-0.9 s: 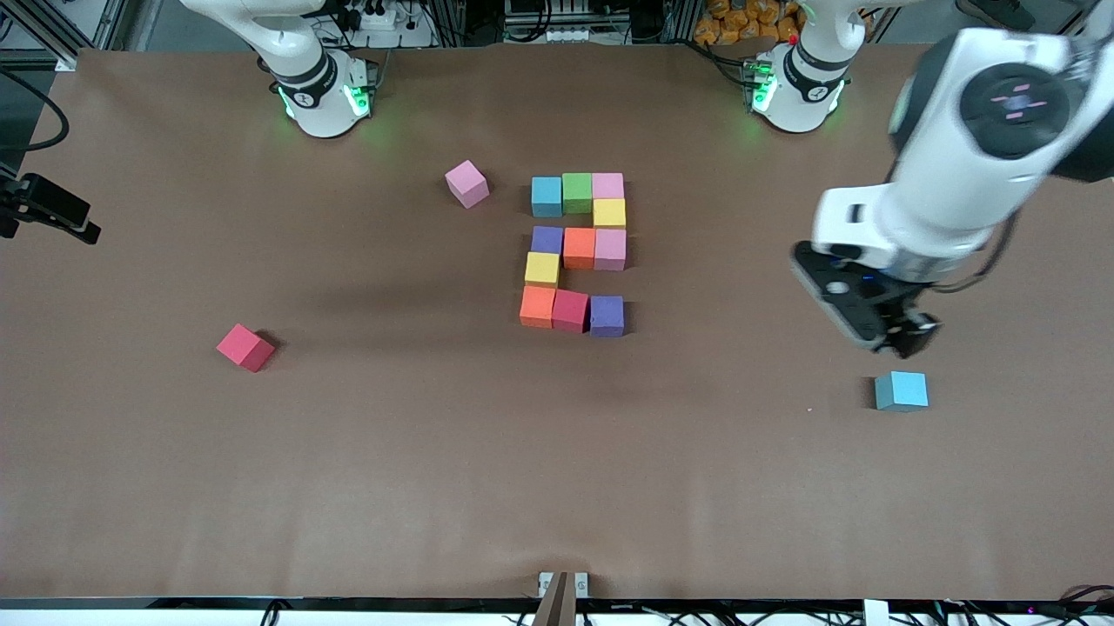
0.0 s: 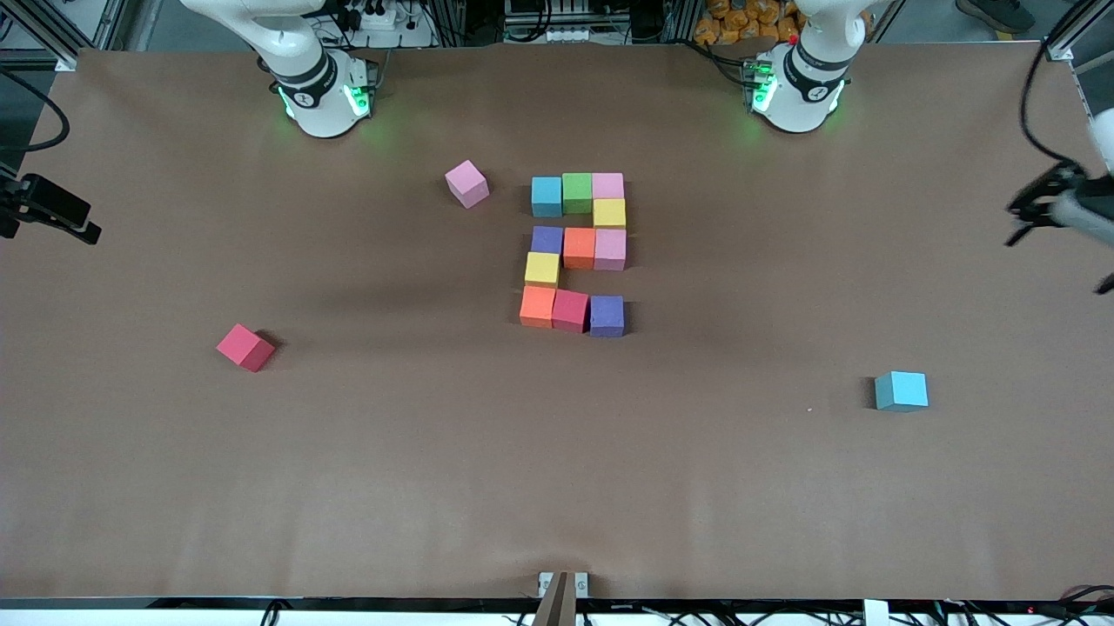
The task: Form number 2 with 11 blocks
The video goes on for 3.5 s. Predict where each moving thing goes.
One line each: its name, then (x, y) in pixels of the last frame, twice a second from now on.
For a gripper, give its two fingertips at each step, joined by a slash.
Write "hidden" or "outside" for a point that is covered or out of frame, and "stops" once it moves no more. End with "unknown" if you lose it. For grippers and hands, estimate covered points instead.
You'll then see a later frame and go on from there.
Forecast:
robot's left gripper: (1011, 245)/(1095, 287) (1067, 219)/outside (985, 220)/(1066, 218) (968, 208)/(1032, 199) (934, 197)/(1006, 191) (942, 179)/(1018, 175) (934, 183)/(1010, 180) (932, 185)/(1007, 184)

